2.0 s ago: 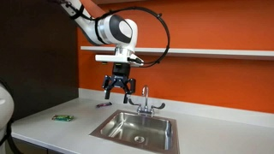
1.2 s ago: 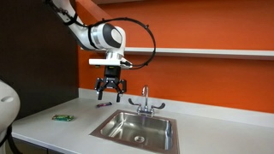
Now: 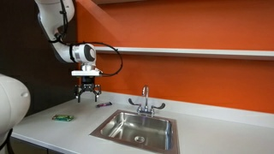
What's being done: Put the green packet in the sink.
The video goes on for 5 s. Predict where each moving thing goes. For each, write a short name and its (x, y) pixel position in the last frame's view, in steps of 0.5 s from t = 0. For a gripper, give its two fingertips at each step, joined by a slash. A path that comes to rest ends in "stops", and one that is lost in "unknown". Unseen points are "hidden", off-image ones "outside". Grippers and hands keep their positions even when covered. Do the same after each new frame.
gripper: (96, 102)/(81, 102) (91, 105)/(76, 105) (82, 109)/(67, 109) (70, 109)/(56, 109) (69, 114)/(55, 113) (70, 113)/(57, 112) (70, 114)/(58, 113) (69, 115)/(59, 113) (65, 114)/(58, 111) (66, 116)/(63, 112) (63, 116)/(63, 112)

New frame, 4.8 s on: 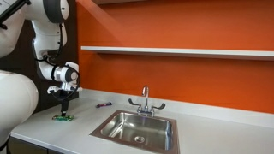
green packet: (63, 118) (63, 118) (63, 118) (63, 118) (63, 118) (63, 118) (63, 117) (63, 117) (64, 117) (65, 113) (67, 110)
gripper: (64, 116)/(63, 112) (61, 117)/(62, 113) (61, 118)/(63, 113) (63, 118)/(66, 113) (65, 118)/(67, 113) (65, 120)/(67, 115) (65, 120)/(67, 116) (65, 119)/(66, 117) (65, 119)/(66, 116) (67, 114)/(67, 112) (69, 110)/(69, 108)

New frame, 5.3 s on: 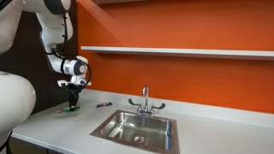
green packet: (68, 110) (75, 111) (80, 113) (87, 114) (100, 116) (113, 119) (121, 123) (125, 128) (125, 134) (125, 136) (126, 137)
gripper: (72, 111)/(71, 109) (79, 112)/(76, 111) (83, 113)/(80, 112) (92, 115)/(88, 114) (105, 117)/(101, 115) (117, 121)/(112, 119) (126, 124)/(122, 122) (130, 130)/(125, 128) (129, 136)/(124, 134) (127, 140)/(123, 138) (130, 138)/(121, 134)

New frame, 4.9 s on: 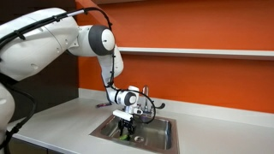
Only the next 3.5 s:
gripper: (129, 140)/(121, 136) (130, 131)/(120, 127) (125, 123)/(114, 120) (118, 120)/(108, 116) (109, 121)/(99, 117) (101, 122)/(89, 119) (97, 124)/(84, 121) (96, 125)/(83, 122)

